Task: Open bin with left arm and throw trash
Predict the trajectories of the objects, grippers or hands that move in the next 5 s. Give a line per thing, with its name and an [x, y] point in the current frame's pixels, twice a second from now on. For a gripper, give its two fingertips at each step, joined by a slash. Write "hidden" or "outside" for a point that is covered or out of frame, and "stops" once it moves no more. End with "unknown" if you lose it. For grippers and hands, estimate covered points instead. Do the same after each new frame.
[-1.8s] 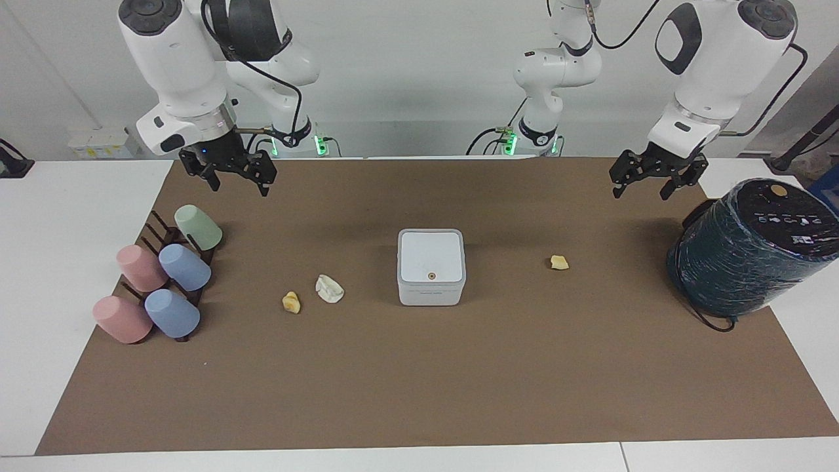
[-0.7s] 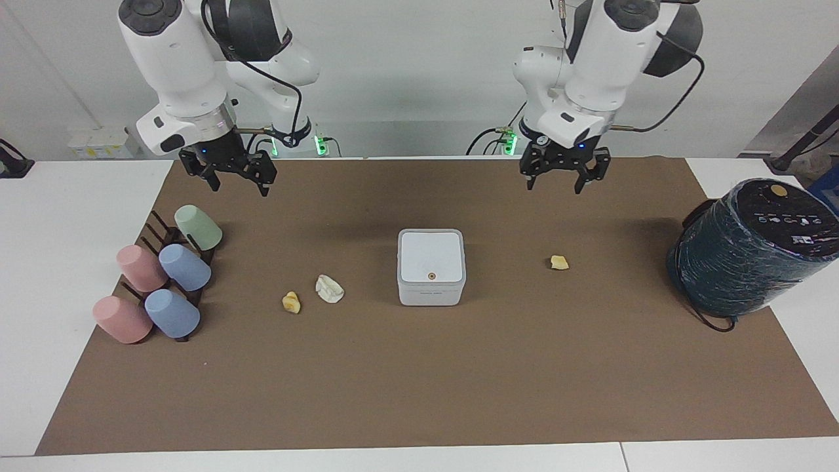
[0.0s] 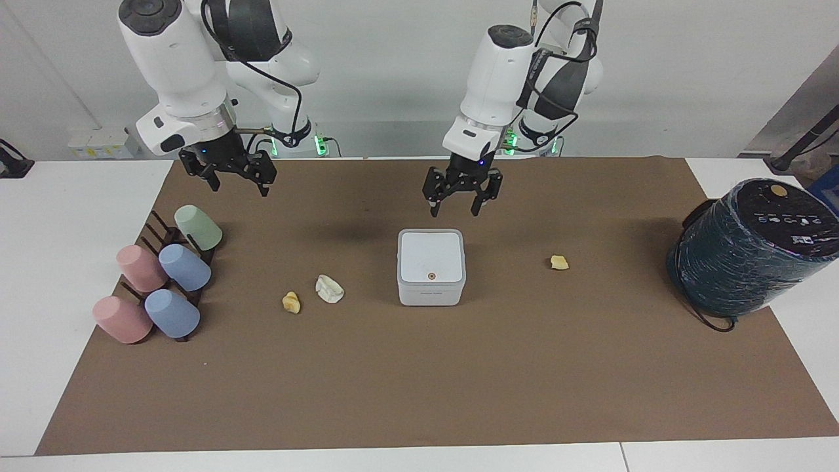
white bin lid: [430, 256] [430, 256] [430, 256] [430, 256] [430, 256] [430, 255] [431, 247] [431, 226] stops
robot's left gripper: [435, 215]/[473, 214] [431, 242]/[445, 242] [435, 253]/[437, 253] [430, 269]/[433, 269] [428, 272]/[430, 272] [426, 272]/[429, 272] [439, 263]/[441, 262] [467, 241]/[469, 240] [523, 234]/[527, 233] [575, 244]/[585, 243] [578, 241]/[618, 237]
robot's right gripper: [219, 188]/[264, 192] [219, 188]/[264, 192] [219, 188]/[264, 192] [219, 188]/[264, 192] [219, 188]/[264, 192] [219, 188]/[264, 192] [219, 188]/[264, 192] [219, 187]/[265, 192] [222, 187]/[267, 192] [219, 210]/[264, 215] [243, 275]/[284, 277]

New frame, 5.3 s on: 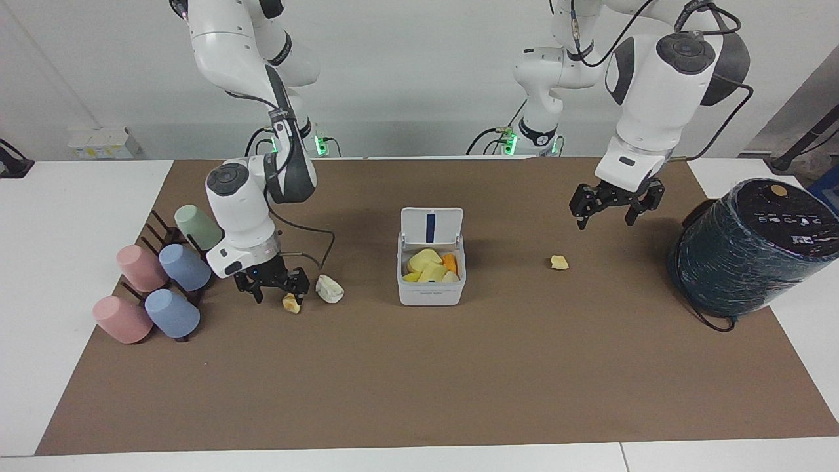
yellow crumpled scrap: [291, 303] [291, 303] [289, 313] [329, 295] [388, 271] [415, 257] [416, 255] [411, 256] stops
robot's left gripper: [584, 227]/[628, 223] [586, 222]/[631, 218] [584, 222]/[628, 219] [583, 224]/[627, 220] [585, 232]/[627, 228] [571, 249]/[610, 246] [566, 256]/[602, 253] [558, 261]/[590, 257] [547, 269]/[574, 265] [531, 267]/[555, 263] [535, 267]/[548, 265]
robot's right gripper: [261, 300]/[298, 302] [283, 301]/[304, 301] [288, 310]/[291, 310] [327, 290]/[329, 291] [398, 263]/[400, 263] [418, 252]/[420, 252] [412, 241]/[436, 242] [382, 250]/[422, 251] [326, 284]/[366, 280] [317, 292]/[340, 289] [328, 292]/[328, 292]

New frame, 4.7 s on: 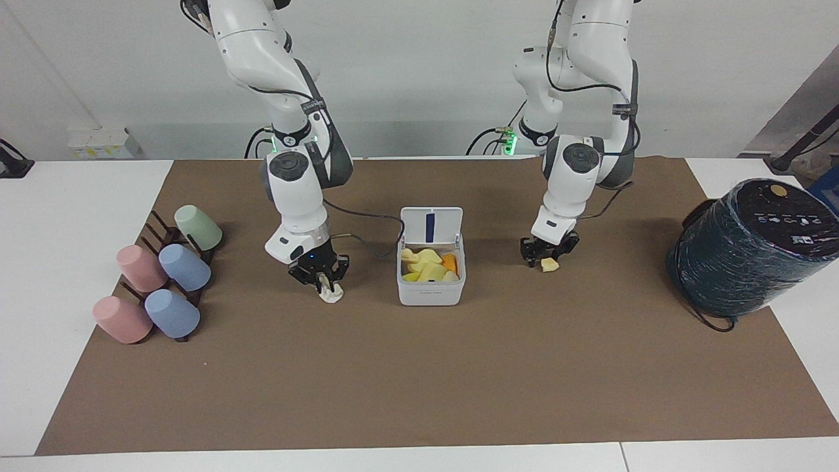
white crumpled paper: [329, 288] [333, 292] [333, 292] [328, 267] [324, 250] [327, 250] [352, 246] [401, 244] [426, 250] [422, 261] [422, 261]
small pale yellow scrap: [549, 264] [545, 266] [542, 272] [495, 266] [454, 259] [437, 257] stops
robot's left gripper: [532, 267]/[552, 264] [537, 267]/[544, 266] [537, 272]/[539, 272] [494, 267]/[495, 267] [444, 256]/[446, 256] [426, 254]/[451, 250] [434, 246]/[470, 238] [521, 253]/[560, 245] [603, 238]/[646, 234] [603, 215]/[647, 212] [601, 214]/[645, 211]
robot's right gripper: [320, 292]/[333, 290] [329, 293]/[330, 293] [328, 292]/[329, 292] [320, 265]/[321, 265] [318, 250]/[319, 250] [320, 250]/[321, 249] [343, 245]/[343, 245] [402, 244]/[403, 244] [418, 247]/[430, 245] [372, 256]/[413, 253] [305, 237]/[348, 240]

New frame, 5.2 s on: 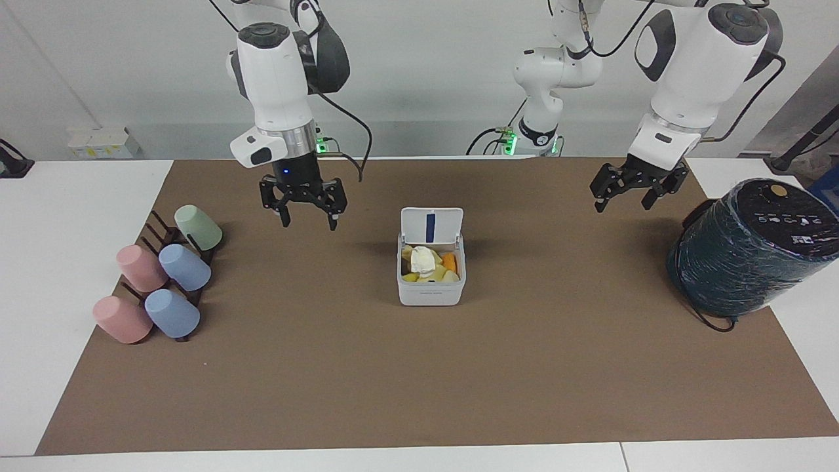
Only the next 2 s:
robot's right gripper: [289, 225]/[332, 228] [250, 205]/[297, 208] [211, 195]/[258, 202] [189, 189]/[235, 198] [203, 187]/[249, 194]

